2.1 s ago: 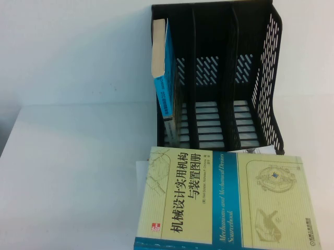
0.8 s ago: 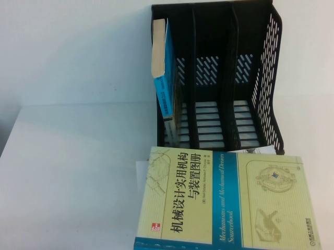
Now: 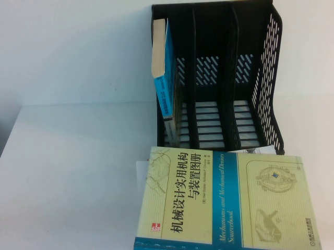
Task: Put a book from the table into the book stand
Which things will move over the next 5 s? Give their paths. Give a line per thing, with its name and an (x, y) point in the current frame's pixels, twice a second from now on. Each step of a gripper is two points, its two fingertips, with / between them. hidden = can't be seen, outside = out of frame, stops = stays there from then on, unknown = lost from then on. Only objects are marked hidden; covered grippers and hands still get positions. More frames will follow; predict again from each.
yellow and blue hardcover book: (226, 201) (226, 201) (226, 201) (226, 201) (226, 201) (226, 201) (226, 201) (226, 201) (226, 201) (223, 201) (207, 201)
robot's left gripper: outside outside outside outside outside outside outside (65, 193)/(65, 193) (84, 190)/(84, 190) (74, 169)/(74, 169) (72, 169)/(72, 169)
robot's right gripper: outside outside outside outside outside outside outside outside outside (325, 202)/(325, 202) (304, 197)/(304, 197)

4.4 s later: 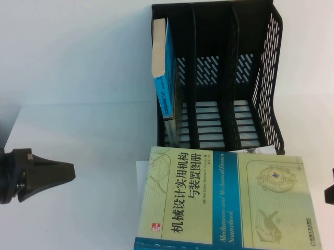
yellow and blue hardcover book: (226, 201) (210, 201) (194, 201) (184, 201) (184, 201) (186, 201) (186, 201) (175, 190) (128, 153) (150, 111) (183, 74)
robot's left gripper: (74, 169)/(74, 169) (72, 169)/(72, 169) (71, 171)/(71, 171) (63, 201)/(75, 191) (93, 201)/(102, 184) (110, 207)/(117, 188) (133, 215)/(141, 198) (134, 204)/(142, 193) (100, 132)/(108, 128) (135, 83)/(148, 81) (178, 27)/(191, 24)
robot's right gripper: (329, 199)/(329, 199) (307, 197)/(308, 197) (270, 199)/(270, 199) (266, 200)/(266, 200) (276, 202)/(276, 202) (298, 194)/(298, 194) (301, 203)/(302, 202) (303, 206)/(303, 206) (303, 205)/(304, 205) (303, 205)/(304, 205) (304, 210)/(304, 210)

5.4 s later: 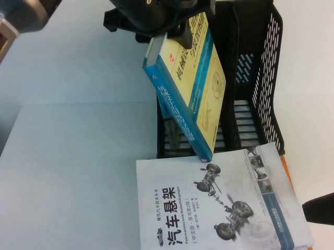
yellow and blue hardcover book: (188, 80) (188, 70) (190, 72) (191, 74) (189, 79) stops
black plastic book stand: (217, 78) (217, 78) (217, 78) (217, 78) (209, 78) (206, 79) stops
robot's left gripper: (179, 43)/(192, 40) (181, 33)/(192, 30) (180, 42)/(191, 40) (181, 42)/(191, 40) (181, 62)/(191, 60) (176, 61)/(186, 59) (162, 37)/(190, 32) outside outside (66, 31)/(66, 31) (83, 156)/(83, 156)
robot's right gripper: (305, 211)/(305, 211) (306, 210)/(306, 210) (306, 210)/(306, 210) (306, 211)/(306, 211) (307, 211)/(307, 211) (308, 211)/(308, 211) (308, 211)/(308, 211) (311, 213)/(311, 212) outside outside outside

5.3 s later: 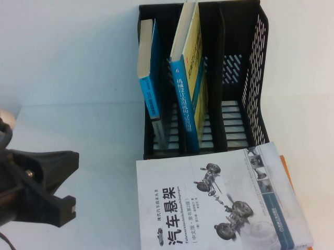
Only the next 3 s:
robot's left gripper: (83, 159)/(83, 159) (61, 153)/(61, 154) outside outside stops

